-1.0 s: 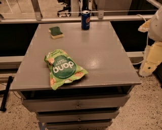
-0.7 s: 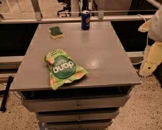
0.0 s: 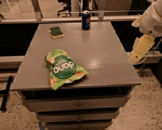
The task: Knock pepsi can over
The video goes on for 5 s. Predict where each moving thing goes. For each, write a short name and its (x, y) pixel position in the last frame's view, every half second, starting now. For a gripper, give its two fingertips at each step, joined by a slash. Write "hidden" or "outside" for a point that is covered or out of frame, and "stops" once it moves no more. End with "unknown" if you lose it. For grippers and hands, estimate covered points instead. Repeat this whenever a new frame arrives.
robot gripper with yellow fingers: (132, 63)/(132, 25) (117, 49)/(124, 18) (109, 41)/(118, 13) (102, 36)/(113, 13) (95, 30)/(108, 12) (90, 28)/(103, 12) (85, 25)/(98, 12) (80, 23)/(93, 12) (77, 24)/(89, 12) (78, 22)/(86, 14) (81, 22)/(85, 17)

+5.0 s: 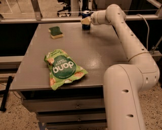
blue Pepsi can: (86, 21) (92, 22) (99, 22) (103, 26) (103, 35) (102, 43) (102, 47) (101, 51) (100, 52) (101, 53) (102, 53)
robot gripper with yellow fingers: (81, 22)/(85, 17) (87, 23)/(90, 19) (94, 24)/(97, 20) (98, 30)/(100, 24) (100, 40)/(99, 33) (102, 49)/(98, 41) (103, 53)/(97, 45) (104, 58)/(95, 49) (104, 59)/(93, 51) (109, 60)/(89, 47) (116, 59)/(86, 42)

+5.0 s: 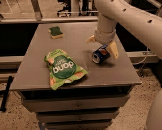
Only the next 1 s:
robot gripper with yellow fingers: (116, 59)/(86, 42) (119, 58)/(94, 37) (123, 58)/(102, 31)

